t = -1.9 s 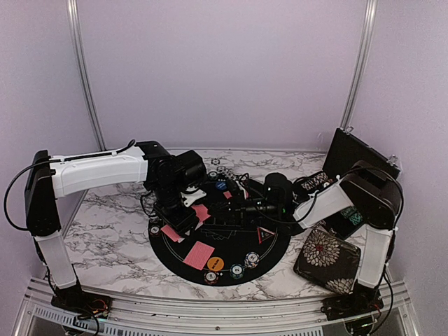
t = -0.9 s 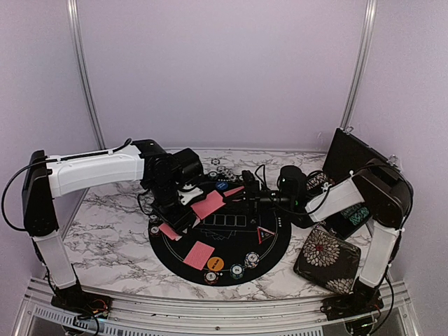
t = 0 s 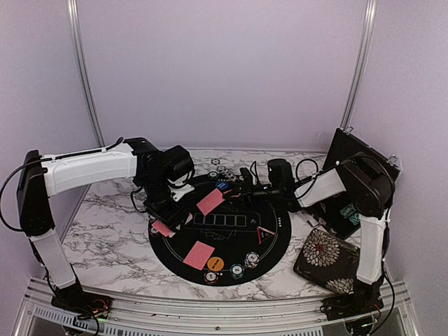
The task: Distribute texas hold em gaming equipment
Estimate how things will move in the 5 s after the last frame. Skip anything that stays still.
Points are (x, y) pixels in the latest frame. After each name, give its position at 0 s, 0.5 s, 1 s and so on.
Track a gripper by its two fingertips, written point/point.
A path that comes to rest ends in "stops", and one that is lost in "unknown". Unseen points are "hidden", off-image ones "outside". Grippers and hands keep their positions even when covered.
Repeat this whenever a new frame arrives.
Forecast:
red-backed playing card: (211, 202) (199, 211) (200, 212) (201, 213) (196, 209) (181, 198) stops
right gripper: (222, 196)/(223, 198) (209, 205)/(210, 207) (210, 206)/(212, 209) (212, 208)/(214, 210) (207, 203)/(208, 206) (191, 191)/(193, 194) (197, 192)/(199, 198) (204, 193)/(205, 202) (207, 203)/(209, 215) (198, 206)/(203, 220) (192, 210)/(198, 222)

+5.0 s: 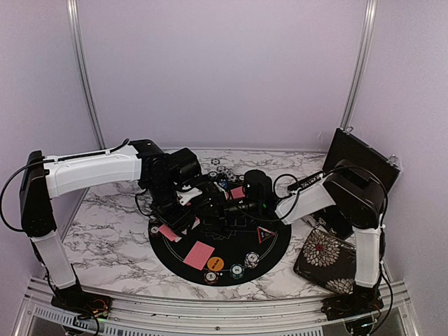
red-backed playing card: (179, 224) (179, 224) (179, 224) (180, 223) (182, 222) (184, 221) (185, 220) (185, 220) (185, 220) (189, 218) (190, 217)

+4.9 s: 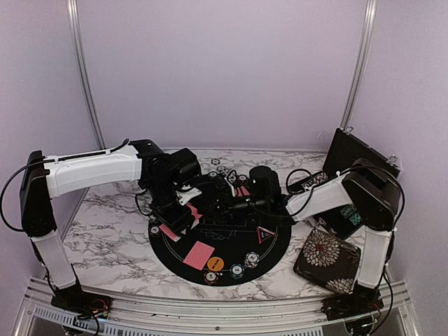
red-backed playing card: (190, 217) (190, 217) (190, 217) (195, 214) (203, 209) (219, 202) (238, 196) (242, 192) (244, 195) stops
right gripper: (199, 209)/(204, 217) (198, 209)/(204, 216) (198, 210)/(203, 215) (204, 209)/(206, 212) (215, 204)/(217, 207) (231, 197)/(233, 200) (250, 192)/(250, 194) (253, 187)/(254, 189) (253, 186)/(257, 192) (255, 182)/(262, 193) (225, 196)/(231, 206)

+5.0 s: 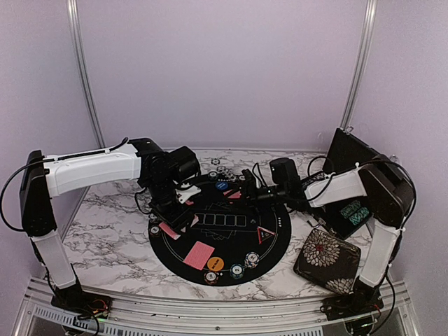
red-backed playing card: (178, 223) (181, 222) (181, 222) (181, 222) (181, 222) (181, 222) (183, 220) (186, 218) (188, 217) (190, 216) (191, 215)
right gripper: (226, 195)/(232, 205) (211, 202)/(215, 214) (195, 211)/(200, 226) (194, 212)/(199, 226) (192, 212)/(197, 225) (191, 212)/(195, 225) (194, 211)/(198, 223) (197, 210)/(201, 220) (197, 209)/(203, 219) (200, 209)/(205, 217) (202, 208)/(206, 216)

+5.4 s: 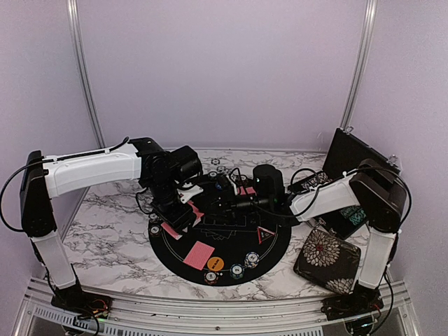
red-backed card deck: (181, 223) (181, 223) (181, 223) (181, 223) (181, 223) (181, 223) (180, 223) (179, 223) (176, 221) (173, 217) (171, 216)
red-backed playing card: (191, 215) (191, 215) (191, 215) (192, 214) (197, 212) (203, 213) (202, 225) (201, 236) (201, 241) (200, 244) (200, 247)
red-backed playing card: hidden hidden hidden hidden hidden (181, 223) (180, 223) (179, 223) (176, 220) (173, 217) (171, 215)
left gripper: (187, 230)/(175, 216) (187, 230)/(175, 216) (187, 230)/(175, 217) (187, 230)/(175, 217) (187, 230)/(175, 217) (187, 230)/(175, 217) (186, 230)/(174, 217) (185, 230)/(173, 217) (182, 228)/(170, 214) (178, 224)/(167, 211) (176, 223)/(165, 209)
right gripper: (201, 208)/(205, 216) (200, 210)/(203, 216) (199, 211)/(202, 216) (200, 211)/(202, 215) (207, 208)/(209, 212) (216, 209)/(217, 212) (214, 219)/(216, 222) (213, 229)/(215, 232) (213, 234)/(214, 236) (212, 237)/(214, 239) (212, 240)/(214, 242)

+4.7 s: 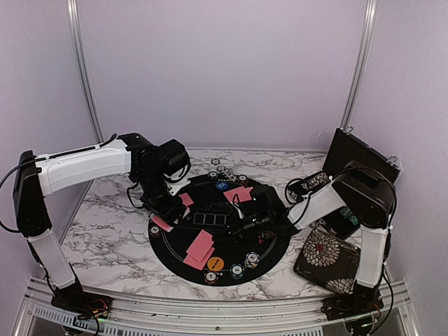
right gripper: (212, 238)/(214, 240) (212, 241)/(214, 244) (214, 236)/(219, 245) (221, 221)/(226, 233) (210, 206)/(214, 218) (203, 198)/(207, 211) (187, 206)/(192, 218) (182, 209)/(188, 221) (182, 209)/(187, 221) (184, 209)/(190, 219) (187, 208)/(193, 217)

